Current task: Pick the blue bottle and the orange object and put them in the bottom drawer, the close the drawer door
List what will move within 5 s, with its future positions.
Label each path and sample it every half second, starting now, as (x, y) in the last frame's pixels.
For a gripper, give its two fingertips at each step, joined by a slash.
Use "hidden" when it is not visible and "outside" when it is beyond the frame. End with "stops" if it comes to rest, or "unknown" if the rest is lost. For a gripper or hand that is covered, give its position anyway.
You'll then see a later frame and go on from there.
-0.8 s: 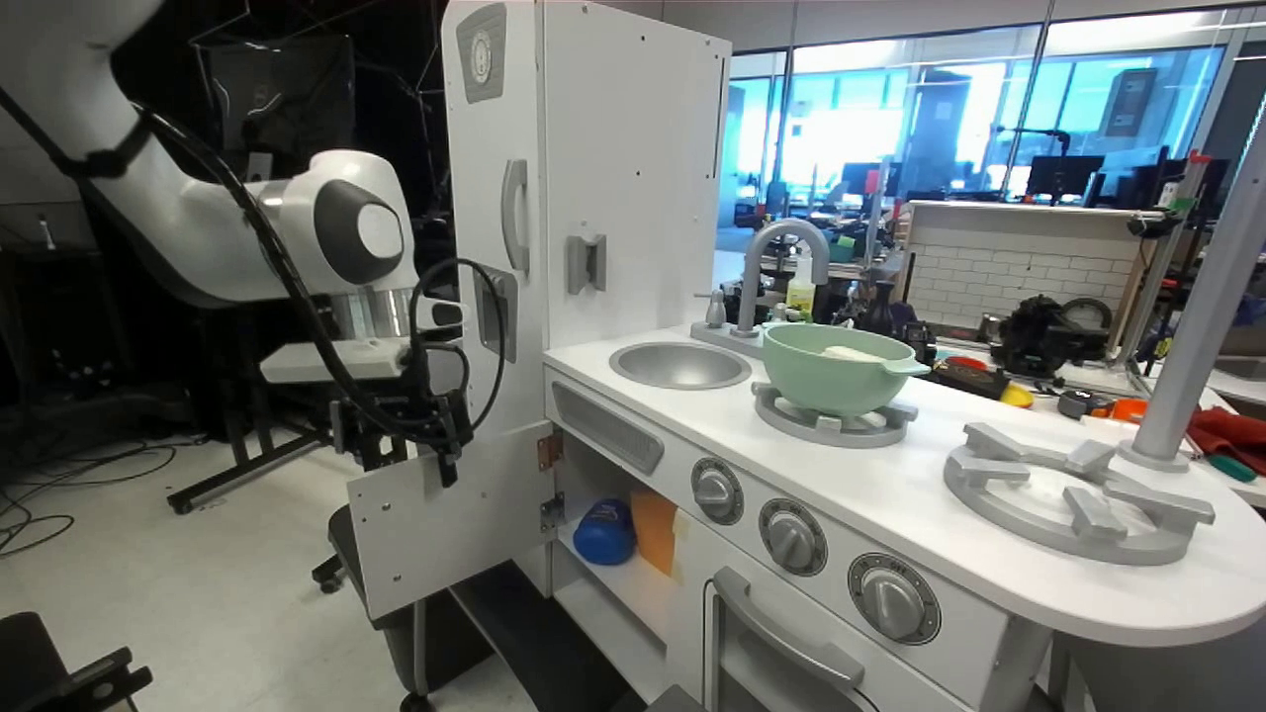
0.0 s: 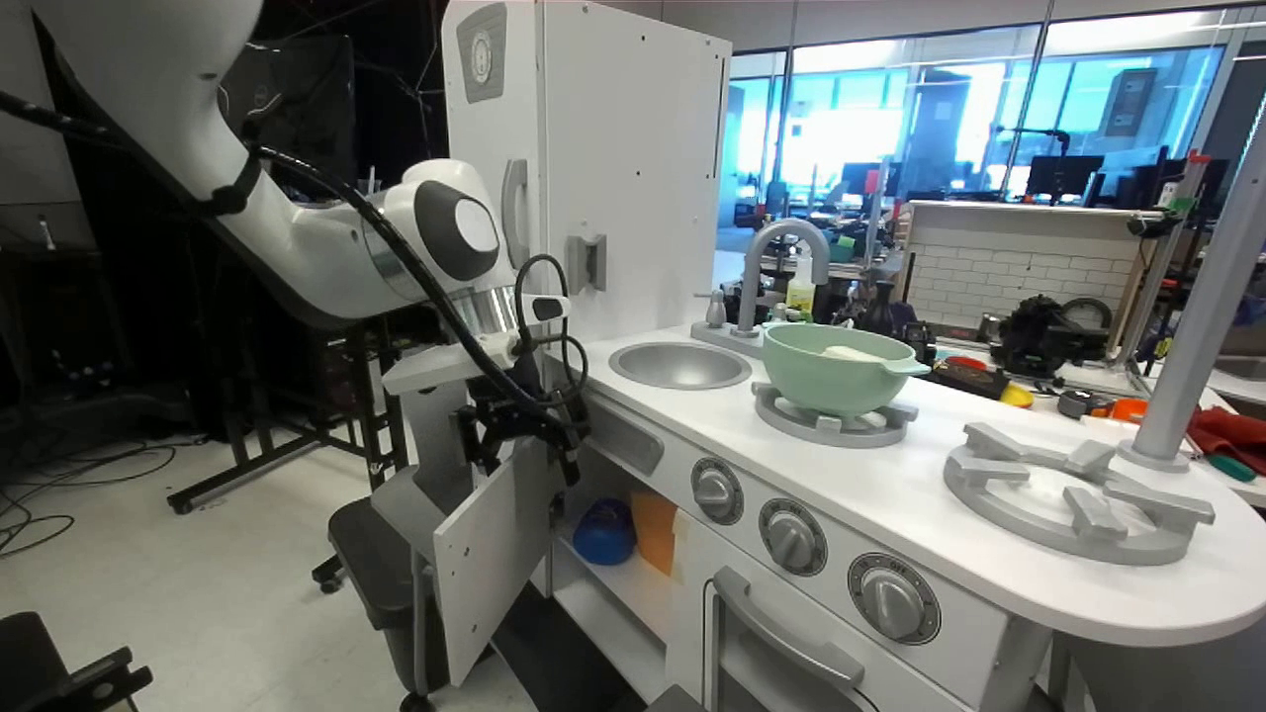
white cabinet door with gray handle: (498, 544) (498, 544) (498, 544) (500, 545) (524, 547) (585, 549) (613, 546) (611, 544) stops
gripper: (570, 483)/(503, 493) (564, 418)/(498, 449) (441, 395)/(371, 432) (390, 484)/(313, 515) (452, 581)/(375, 598) (606, 559)/(531, 571) (667, 551)/(593, 557) (657, 554)/(585, 558) (578, 499)/(496, 511) (546, 336)/(456, 369) (418, 108)/(301, 141)

